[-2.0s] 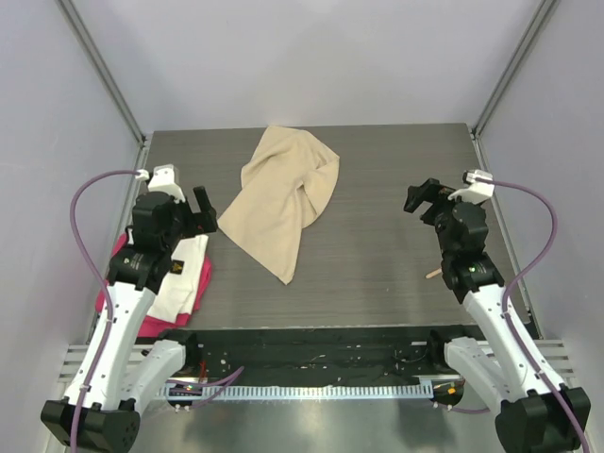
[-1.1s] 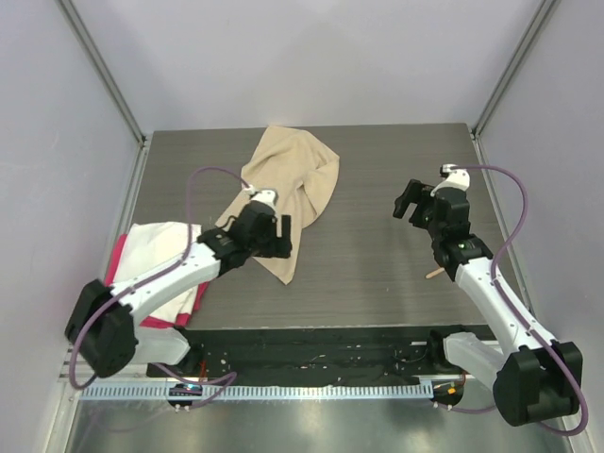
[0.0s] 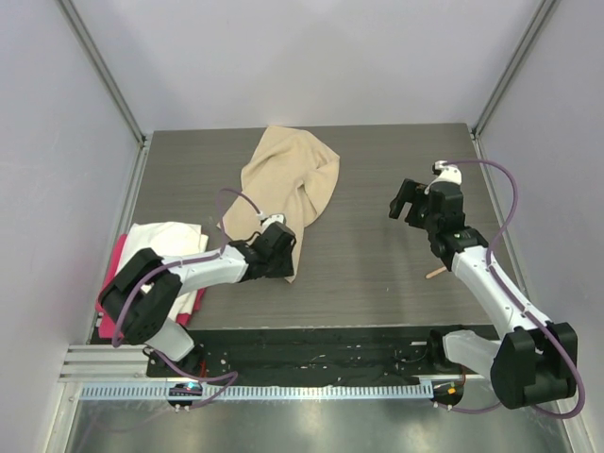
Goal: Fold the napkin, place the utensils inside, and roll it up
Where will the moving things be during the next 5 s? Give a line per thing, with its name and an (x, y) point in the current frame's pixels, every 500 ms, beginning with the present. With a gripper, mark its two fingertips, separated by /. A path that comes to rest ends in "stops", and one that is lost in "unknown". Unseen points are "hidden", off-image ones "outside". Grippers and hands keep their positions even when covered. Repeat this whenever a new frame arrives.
beige cloth napkin: (282, 199) (282, 194) (277, 196) (276, 196) (277, 193) (286, 188) (299, 193) (306, 204) (320, 207) (317, 155) (316, 178)
robot's left gripper: (284, 271)/(293, 271) (267, 266)/(267, 266) (234, 258)/(235, 258) (236, 261)/(236, 261) (237, 261)/(237, 261) (227, 212)/(227, 212) (180, 161)/(180, 161) (181, 151)/(181, 151) (231, 132)/(231, 132) (205, 129)/(205, 129) (190, 132)/(190, 132)
robot's right gripper: (392, 204)/(422, 211) (360, 194)/(388, 196) (304, 191)/(321, 188) (296, 193)/(311, 189) (305, 187)/(305, 187) (334, 153)/(334, 153) (413, 134)/(413, 134) (455, 122)/(455, 122) (420, 112)/(420, 112) (442, 121)/(442, 121) (467, 106)/(467, 106)

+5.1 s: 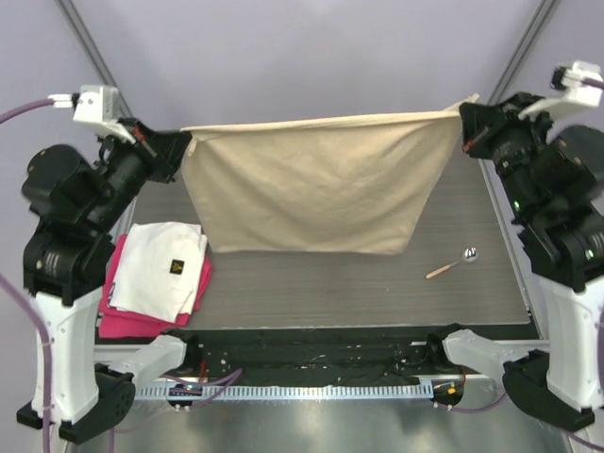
beige cloth napkin: (316, 181) (319, 221) (322, 238) (322, 238) (322, 238) (322, 238) (329, 231) stops
robot's left gripper: (192, 130)/(192, 130) (226, 157)/(248, 149) (213, 159)/(241, 147) (195, 198)/(226, 188) (189, 190)/(220, 180) (189, 190)/(220, 180) (189, 190)/(220, 180) (169, 191)/(201, 177) (151, 191)/(184, 176) stops
robot's right gripper: (463, 102)/(463, 102) (389, 137)/(403, 140) (378, 160)/(400, 165) (293, 223)/(313, 215) (256, 273)/(274, 260) (263, 273)/(282, 261) (271, 263)/(291, 253) (259, 270)/(276, 257) (228, 300)/(241, 285) (235, 302)/(245, 291) (236, 303)/(244, 294)

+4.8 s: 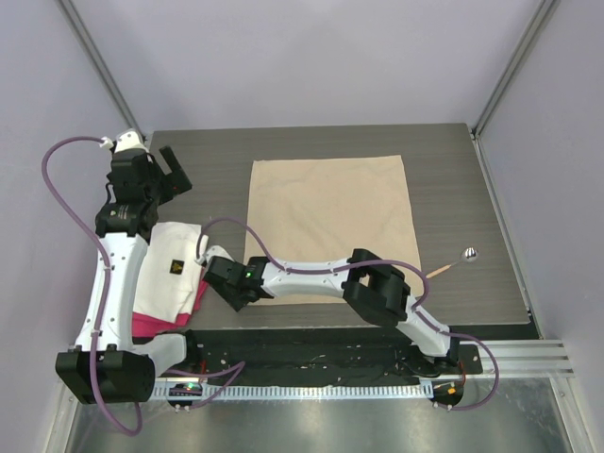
beige cloth napkin: (330, 230) (330, 230) (327, 235) (322, 241) (319, 246) (322, 242) (327, 237) (333, 231) (339, 225) (341, 223) (342, 220)
robot's right gripper: (236, 302)/(245, 292) (238, 304)/(246, 296) (239, 303)/(246, 297) (240, 302)/(240, 302) (230, 310)/(230, 310) (281, 254)/(281, 254) (315, 226)/(315, 226) (339, 199)/(339, 199) (358, 185)/(358, 185) (360, 180)/(361, 180) (369, 173)/(369, 173)

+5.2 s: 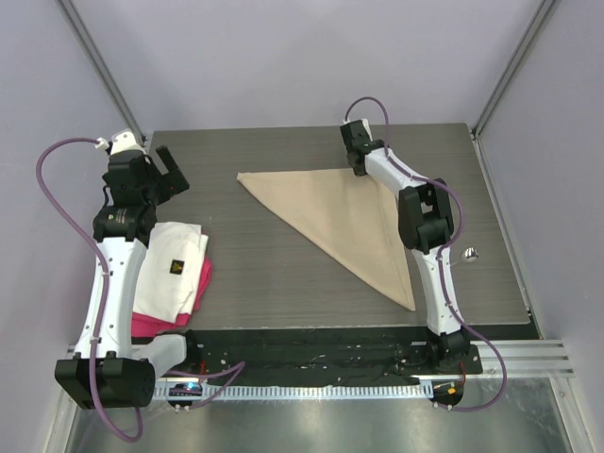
beige cloth napkin: (343, 219) (343, 218) (344, 216) (345, 215) (348, 213) (350, 210) stops
robot's left gripper: (145, 191)/(179, 175) (145, 191)/(179, 175) (145, 191)/(179, 175) (145, 191)/(179, 175) (146, 191)/(179, 175) (146, 191)/(180, 174) (146, 191)/(180, 174) (147, 191)/(181, 174) (158, 194)/(191, 180) (179, 195)/(213, 186) (182, 195)/(218, 190)
robot's right gripper: (371, 171)/(371, 171) (377, 168)/(377, 168) (380, 167)/(380, 167) (382, 167)/(382, 166) (384, 166)/(385, 166) (384, 160)/(384, 160) (381, 161)/(385, 159) (372, 150)/(395, 145) (395, 175)/(421, 182) (421, 250)/(435, 264) (430, 265)/(442, 279)

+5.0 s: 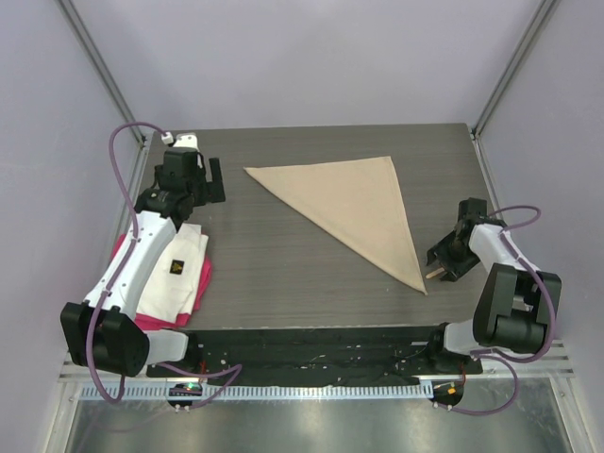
spoon with wooden handle: (452, 263) (451, 261) (439, 236) (401, 197) (345, 194) (323, 212) (327, 219) stops
robot's left gripper: (182, 195)/(218, 190) (180, 195)/(215, 190) (180, 194)/(215, 189) (182, 194)/(217, 189) (181, 193)/(217, 188) (181, 193)/(217, 188) (181, 192)/(217, 187) (181, 192)/(217, 187) (182, 192)/(217, 187) (185, 191)/(220, 185) (204, 192)/(234, 181)
robot's right gripper: (430, 265)/(442, 279) (436, 273)/(438, 275) (432, 264)/(434, 266) (393, 211)/(395, 211) (351, 209)/(353, 208) (339, 228)/(340, 227) (341, 231)/(342, 230) (342, 232)/(343, 230) (339, 235)/(346, 227) (333, 215)/(343, 206) (340, 197)/(352, 189)

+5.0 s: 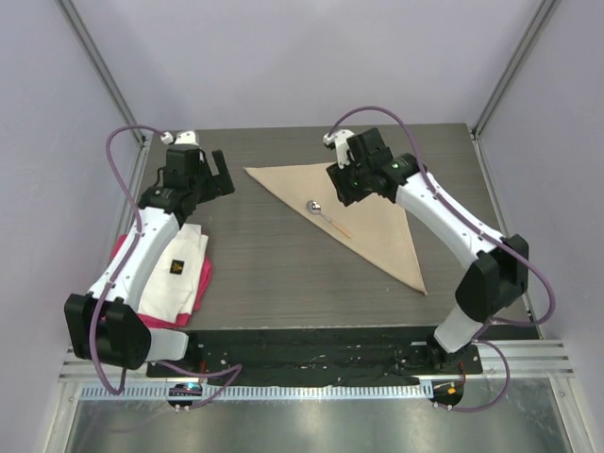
beige cloth napkin: (350, 208) (350, 208) (350, 208) (350, 208) (350, 208) (350, 208) (342, 205) (321, 202) (322, 203) (324, 203) (327, 204)
spoon with wooden handle: (329, 219) (329, 219) (329, 219) (329, 219) (329, 219) (329, 219) (320, 219) (300, 217) stops
robot's left gripper: (199, 192)/(231, 182) (230, 186)/(249, 172) (239, 182)/(251, 171) (244, 178)/(251, 170) (247, 174)/(251, 169) (250, 172)/(250, 172) (240, 176)/(240, 176) (214, 171)/(214, 171) (250, 172)/(250, 172) (288, 187)/(288, 187) (306, 198)/(306, 198)
robot's right gripper: (339, 198)/(351, 190) (340, 187)/(354, 181) (341, 184)/(357, 178) (338, 186)/(354, 181) (338, 187)/(355, 181) (338, 187)/(355, 181) (336, 188)/(353, 182) (330, 193)/(346, 188) (330, 200)/(346, 195) stops

